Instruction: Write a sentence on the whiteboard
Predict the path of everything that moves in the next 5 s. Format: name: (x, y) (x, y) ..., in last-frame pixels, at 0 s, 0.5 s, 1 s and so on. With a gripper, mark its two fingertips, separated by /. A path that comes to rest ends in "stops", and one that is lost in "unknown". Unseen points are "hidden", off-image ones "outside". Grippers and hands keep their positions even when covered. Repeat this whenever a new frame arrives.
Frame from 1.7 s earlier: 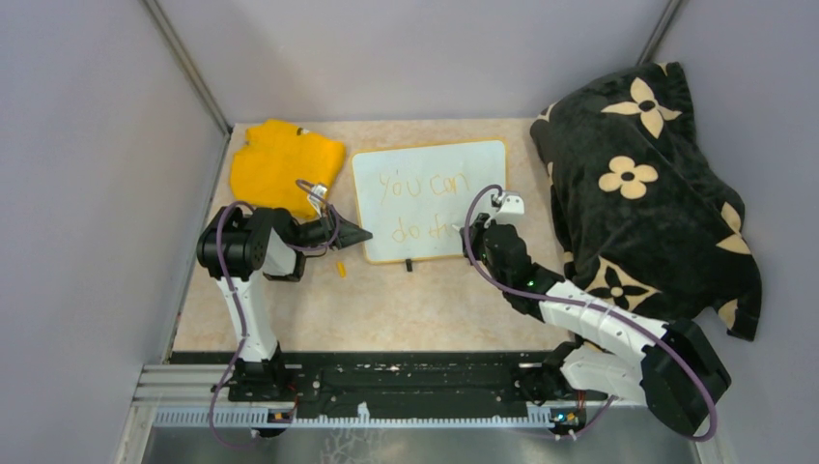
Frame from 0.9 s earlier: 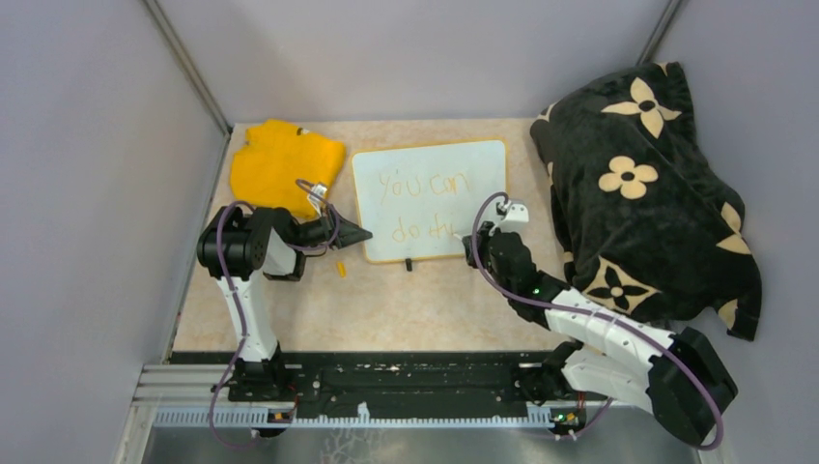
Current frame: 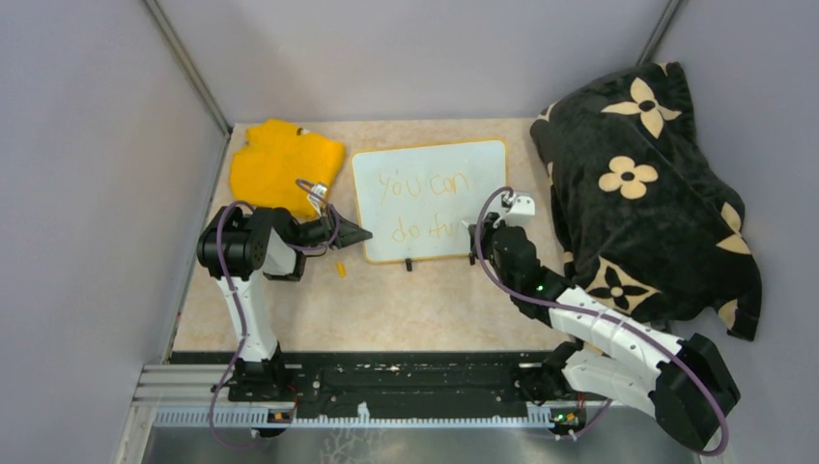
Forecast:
robot's right gripper: (473, 226)/(476, 226) (473, 224)/(476, 224) (474, 226)/(477, 226) (470, 226)/(473, 226) (471, 229)/(474, 229) (475, 232)/(478, 232) (478, 236)/(481, 237) (470, 240)/(473, 240) (467, 239)/(470, 239) (465, 240)/(468, 240) (473, 237)/(476, 237)

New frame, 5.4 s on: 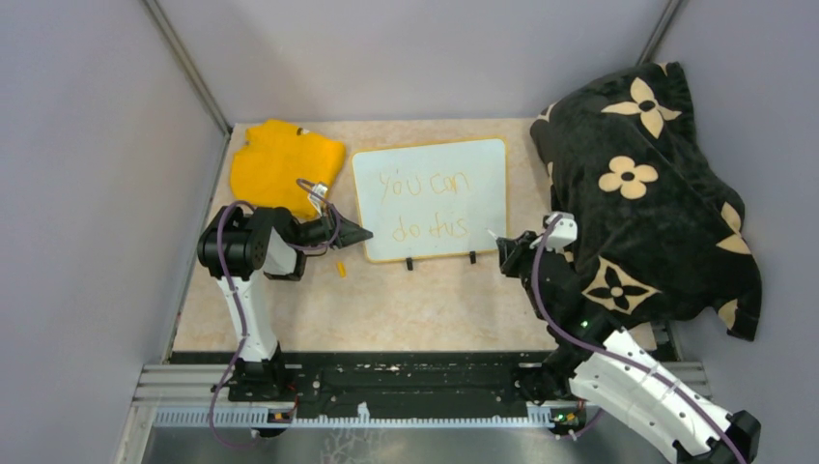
white marker: (504, 245) (499, 250) (492, 244) stops
robot's right gripper: (501, 239)/(504, 239) (498, 244)/(501, 245) (489, 238)/(492, 239) (489, 237)/(492, 237) (487, 236)/(490, 236) (485, 237)/(488, 237) (484, 239)/(487, 239) (485, 238)/(488, 239) (484, 240)/(487, 241) (490, 240)/(493, 240) (481, 237)/(484, 237)

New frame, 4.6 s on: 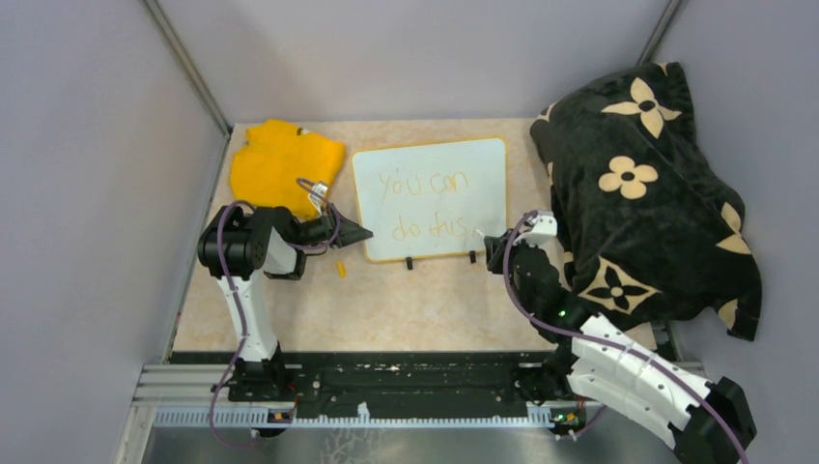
robot's left gripper: (372, 232)/(372, 232) (371, 231)/(372, 232) (369, 227)/(372, 232) (343, 201)/(359, 207) (287, 219)/(313, 205) (305, 250)/(334, 238) (319, 267)/(347, 255) (320, 276)/(347, 268) (329, 271)/(349, 265) stops

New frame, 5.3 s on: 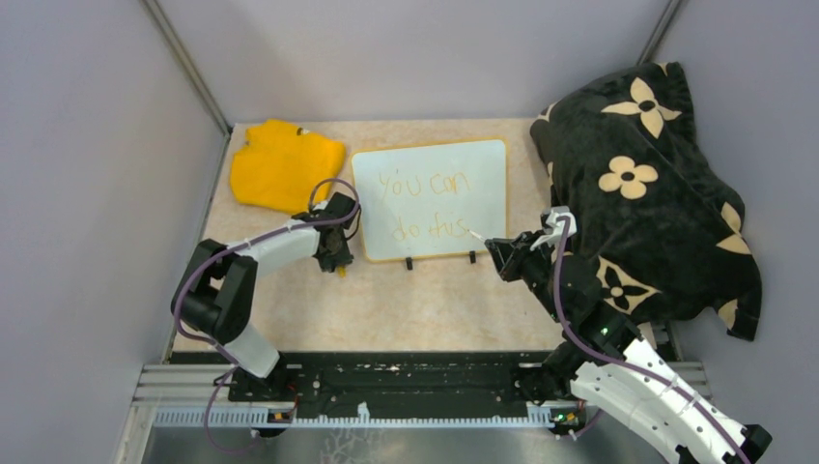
white marker: (489, 244) (489, 244) (489, 244) (489, 244) (489, 244) (489, 244) (486, 236) (469, 203) (444, 177) (432, 205) (397, 233)
yellow marker cap: (342, 268) (342, 268) (340, 269) (338, 270) (332, 272) (329, 241) (349, 222) (356, 201) (343, 182) (331, 177) (329, 178)
robot's left gripper: (333, 268)/(342, 265) (333, 268)/(346, 264) (334, 269)/(344, 265) (338, 268)/(338, 268) (330, 269)/(330, 269) (327, 235)/(327, 235) (352, 217)/(352, 217) (356, 193)/(356, 193) (329, 169)/(329, 169) stops
robot's right gripper: (489, 239)/(492, 239) (489, 240)/(492, 240) (489, 240)/(492, 240) (489, 240)/(492, 240) (489, 240)/(492, 240) (489, 240)/(492, 240) (486, 239)/(489, 239) (474, 193)/(477, 192) (439, 181)/(443, 178) (433, 208)/(437, 205) (388, 238)/(392, 235)

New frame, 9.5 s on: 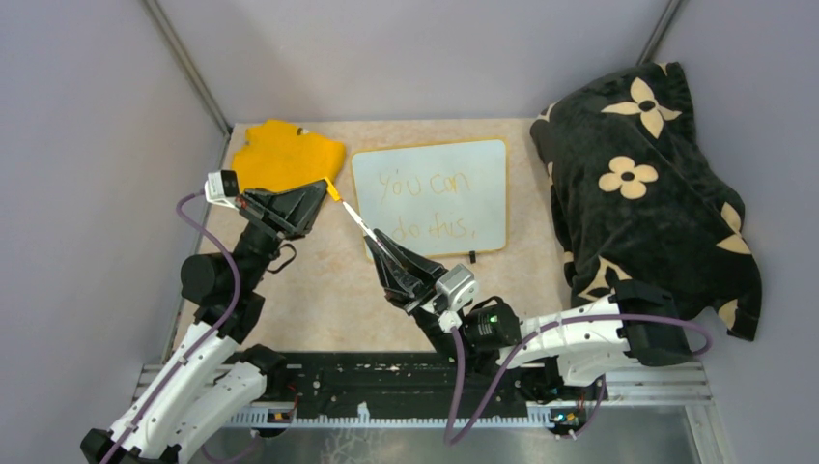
white marker: (371, 233) (371, 234) (370, 236) (365, 227) (363, 220) (361, 217) (360, 214) (360, 209) (360, 204) (360, 199) (376, 205)
yellow marker cap: (333, 190) (335, 190) (337, 191) (337, 188) (339, 183) (339, 181) (339, 181) (342, 176) (340, 171) (337, 167) (350, 174)
robot's left gripper: (326, 181)/(326, 181) (328, 181)/(328, 181) (331, 183)/(331, 183) (332, 182)/(332, 182) (334, 175)/(334, 175) (334, 174)/(334, 174) (336, 175)/(336, 175) (342, 172)/(342, 172) (343, 167)/(343, 167) (366, 205)/(356, 208) (348, 193)/(334, 204)
robot's right gripper: (370, 233)/(374, 230) (369, 233)/(373, 230) (368, 234)/(372, 231) (362, 224)/(367, 222) (359, 216)/(363, 213) (358, 213)/(362, 210) (356, 212)/(360, 209) (356, 207)/(360, 204) (355, 200)/(360, 198) (357, 196)/(361, 193) (376, 202)/(380, 199)

